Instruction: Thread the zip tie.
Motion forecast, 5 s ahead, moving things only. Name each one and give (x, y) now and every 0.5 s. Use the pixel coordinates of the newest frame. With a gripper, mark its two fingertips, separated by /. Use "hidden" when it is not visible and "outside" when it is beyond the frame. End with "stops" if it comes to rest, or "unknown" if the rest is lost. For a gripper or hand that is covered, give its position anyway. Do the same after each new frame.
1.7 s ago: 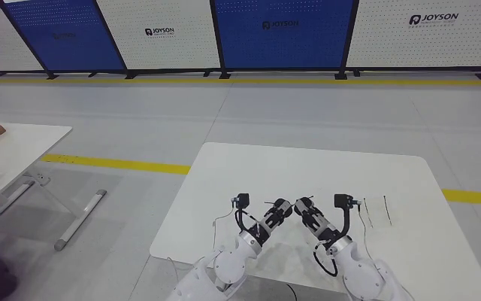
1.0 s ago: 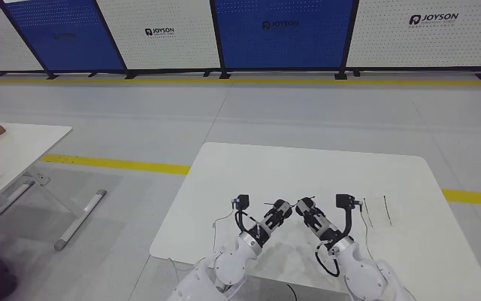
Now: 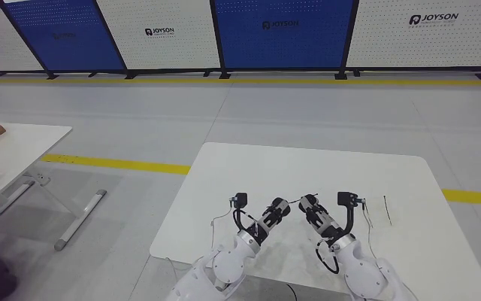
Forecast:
black zip tie: (280, 205) (280, 205) (280, 198) (279, 193) (279, 194) (281, 196) (283, 198) (286, 200) stops
black zip tie: (304, 199) (302, 198) (302, 187) (300, 182) (301, 184) (303, 186) (305, 188) (308, 192) (308, 194) (308, 196) (307, 198)
robot's left gripper: (288, 199)/(288, 199) (287, 198)/(288, 197) (283, 186)/(283, 186) (284, 188)/(284, 188) (283, 187)/(283, 186) (285, 189)/(285, 189) (289, 192)/(289, 192) (292, 195)/(292, 195) stops
robot's right gripper: (301, 198)/(301, 198) (299, 197)/(299, 197) (305, 195)/(323, 203) (304, 198)/(331, 203) (294, 206)/(322, 205) (295, 206)/(322, 204) (293, 203)/(312, 201) (293, 203)/(305, 201) (293, 202)/(302, 201) (294, 202)/(298, 201) (294, 203)/(295, 203)

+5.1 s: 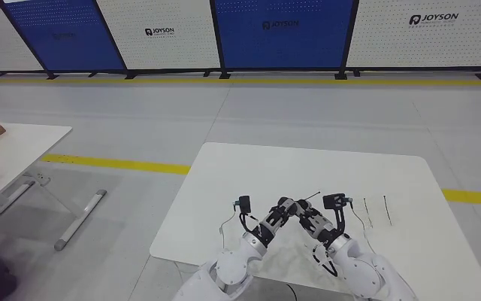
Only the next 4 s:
black zip tie: (287, 203) (287, 204) (287, 205) (286, 205) (287, 205) (288, 205) (283, 202) (268, 197) (253, 191)
black zip tie: (307, 199) (306, 199) (305, 200) (304, 200) (302, 201) (301, 202) (293, 199) (277, 192) (260, 184)
robot's left gripper: (293, 197)/(293, 197) (295, 197)/(295, 197) (293, 197)/(293, 197) (293, 199)/(293, 199) (294, 199)/(294, 199) (294, 197)/(294, 197) (298, 198)/(298, 198) (291, 193)/(291, 193) (251, 175)/(251, 175)
robot's right gripper: (293, 204)/(294, 204) (291, 206)/(291, 206) (293, 204)/(302, 203) (295, 203)/(301, 202) (297, 203)/(297, 203) (294, 205)/(294, 205) (293, 207)/(294, 207) (297, 200)/(300, 200) (409, 177)/(389, 188)

